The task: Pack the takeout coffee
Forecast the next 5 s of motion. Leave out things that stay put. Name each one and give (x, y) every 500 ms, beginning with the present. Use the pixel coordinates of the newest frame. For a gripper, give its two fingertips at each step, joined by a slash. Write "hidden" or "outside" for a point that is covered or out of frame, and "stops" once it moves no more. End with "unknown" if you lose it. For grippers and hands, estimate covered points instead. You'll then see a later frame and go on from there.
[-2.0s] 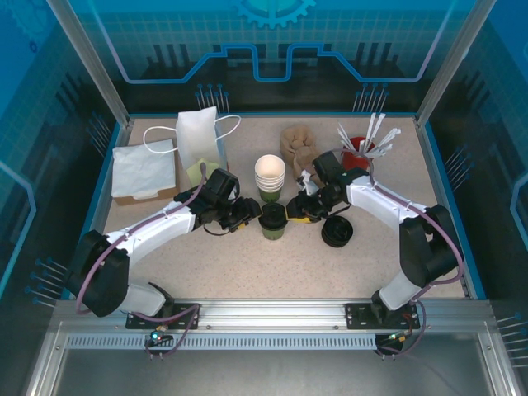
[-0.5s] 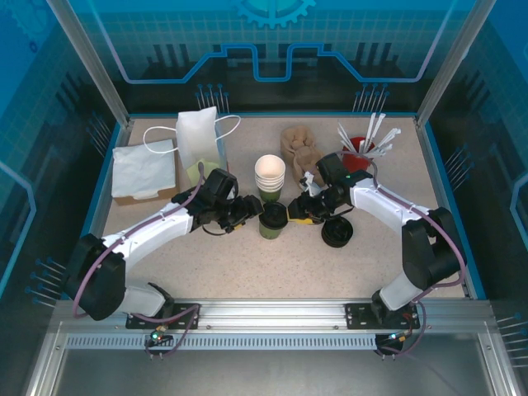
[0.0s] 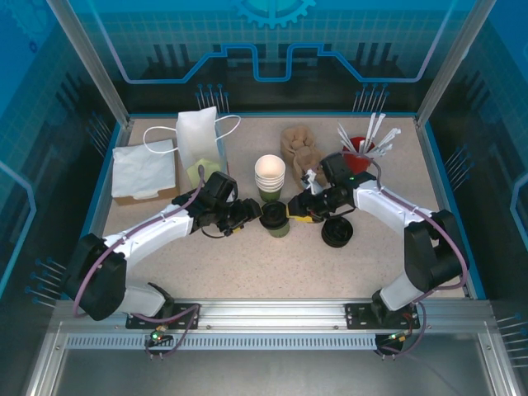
green coffee cup with black lid: (275, 219) (277, 219) (281, 220) (281, 220) (279, 228) (276, 234) stops
robot's left gripper: (243, 226)/(259, 216) (244, 226)/(260, 216) (244, 225)/(260, 215) (240, 219)/(256, 209) (235, 225)/(252, 214) (236, 227)/(254, 215) (243, 235)/(260, 224) (243, 242)/(257, 234) (242, 244)/(256, 236) (235, 235)/(252, 225) (203, 225)/(223, 212)
robot's right gripper: (287, 215)/(295, 219) (289, 214)/(297, 219) (291, 215)/(301, 221) (278, 200)/(294, 203) (276, 209)/(289, 211) (278, 226)/(290, 227) (283, 228)/(295, 230) (283, 226)/(292, 227) (283, 227)/(291, 229) (278, 218)/(300, 215) (272, 235)/(295, 215)

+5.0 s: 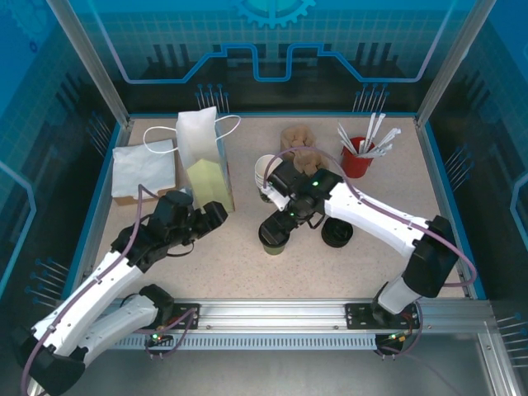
green coffee cup with black lid: (274, 236) (274, 236) (274, 236) (274, 236) (282, 229) (326, 198) (356, 188) (360, 193) stops
robot's left gripper: (203, 225)/(223, 213) (200, 230)/(221, 217) (200, 230)/(221, 217) (200, 230)/(221, 217) (201, 231)/(222, 218) (202, 231)/(222, 218) (204, 231)/(225, 219) (207, 232)/(228, 220) (207, 230)/(229, 218) (203, 221)/(226, 209) (159, 166)/(191, 156)
robot's right gripper: (272, 235)/(294, 215) (268, 242)/(289, 220) (268, 246)/(287, 225) (267, 247)/(284, 228) (269, 245)/(286, 227) (322, 201)/(346, 194) (348, 188)/(373, 187) (346, 193)/(372, 195) (345, 196)/(373, 198) (352, 192)/(382, 193) (330, 197)/(355, 194)

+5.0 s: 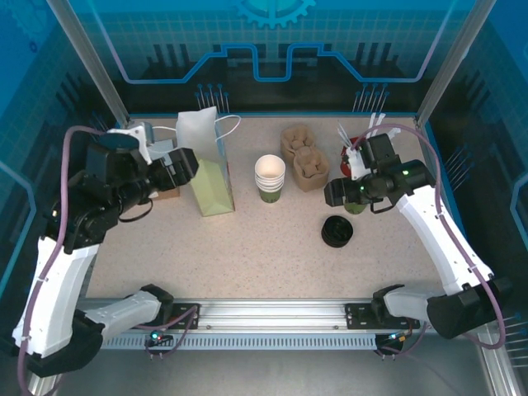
paper bag with white handles: (205, 163) (205, 163) (205, 161) (204, 162) (206, 171) (219, 186) (229, 197) stops
brown pulp cup carrier: (304, 155) (304, 155) (304, 155) (304, 155) (304, 155) (304, 155) (304, 155) (305, 154) (307, 150) (315, 140) (328, 130)
robot's left gripper: (160, 166)/(192, 157) (154, 153)/(180, 143) (165, 153)/(186, 147) (178, 151)/(181, 151) (183, 168)/(184, 168) (201, 194)/(202, 193) (197, 195)/(212, 187) (190, 196)/(207, 188) (188, 194)/(206, 186) (196, 183)/(212, 175) (258, 132)/(272, 126)
robot's right gripper: (330, 197)/(355, 194) (328, 197)/(354, 194) (329, 200)/(355, 196) (327, 199)/(354, 196) (311, 175)/(330, 170) (297, 169)/(311, 166) (292, 170)/(303, 168) (295, 169)/(300, 168) (298, 165)/(303, 164) (304, 154)/(308, 153) (322, 152)/(326, 151)

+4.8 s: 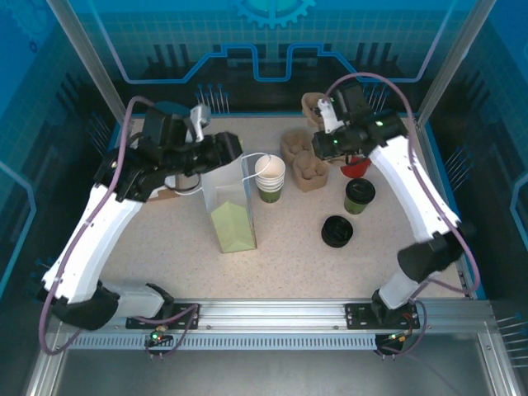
brown pulp cup carrier: (326, 129) (331, 131) (327, 133) (322, 135) (315, 141) (310, 155) (311, 156) (310, 157) (306, 148) (254, 141) (223, 144)
robot's left gripper: (226, 154)/(241, 148) (292, 120)/(308, 114) (306, 120)/(318, 116) (311, 120)/(313, 119) (303, 122)/(303, 122) (296, 137)/(297, 137) (298, 136)/(298, 136) (296, 137)/(297, 137) (230, 131)/(245, 126) (161, 176)/(177, 161) (186, 183)/(196, 171)
robot's right gripper: (317, 149)/(321, 148) (321, 161)/(325, 159) (316, 164)/(321, 163) (313, 164)/(318, 162) (323, 180)/(346, 161) (317, 179)/(329, 144) (307, 172)/(311, 146) (307, 166)/(308, 151) (306, 159)/(308, 146) (250, 146)/(250, 132) (221, 156)/(220, 144)

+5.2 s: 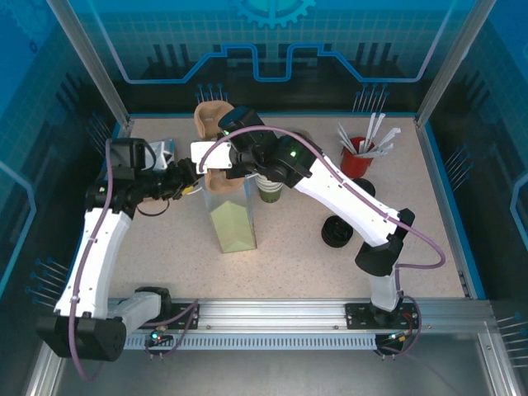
paper bag with white handles: (229, 197) (229, 197) (229, 196) (232, 200) (236, 204) (240, 208) (244, 209) stops
brown pulp cup carrier: (219, 147) (218, 148) (220, 160) (227, 173) (234, 186) (240, 193) (247, 196) (250, 199) (251, 202) stops
robot's left gripper: (197, 181)/(206, 172) (202, 177)/(204, 175) (203, 174)/(203, 174) (202, 174)/(202, 174) (205, 178)/(205, 178) (209, 184)/(209, 184) (210, 186)/(210, 186) (211, 187)/(211, 187) (208, 190)/(211, 188) (191, 182)/(202, 174) (178, 207)/(193, 194)
robot's right gripper: (221, 156)/(221, 144) (219, 156)/(219, 145) (221, 166)/(219, 157) (232, 175)/(231, 165) (237, 194)/(235, 184) (240, 203)/(238, 193) (248, 204)/(247, 195) (251, 208)/(250, 199) (252, 211)/(251, 203) stops

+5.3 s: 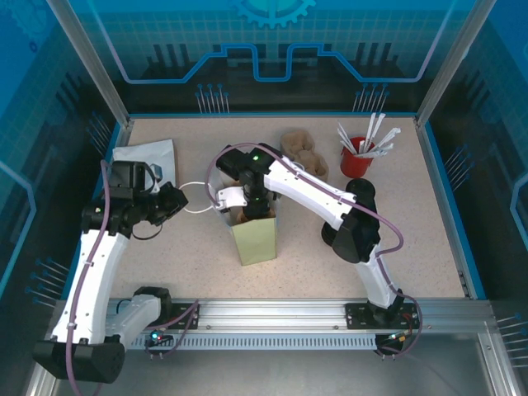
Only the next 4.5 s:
paper bag with white handles: (247, 210) (246, 210) (247, 211) (246, 211) (243, 211) (243, 207) (241, 187) (229, 197) stops
brown pulp cup carrier: (252, 205) (251, 212) (253, 221) (254, 224) (250, 223) (247, 218) (248, 198) (234, 208) stops
robot's left gripper: (184, 202)/(186, 201) (178, 195)/(178, 195) (178, 189)/(178, 189) (179, 188)/(179, 188) (180, 187)/(180, 187) (180, 187)/(180, 187) (180, 187)/(180, 187) (179, 190)/(179, 190) (175, 193)/(182, 188) (161, 182)/(182, 167)
robot's right gripper: (255, 215)/(254, 207) (256, 220)/(254, 212) (260, 227)/(259, 220) (263, 229)/(262, 221) (259, 230)/(257, 218) (244, 221)/(243, 202) (238, 199)/(240, 172) (240, 196)/(243, 167) (240, 176)/(251, 144) (289, 171)/(316, 143)

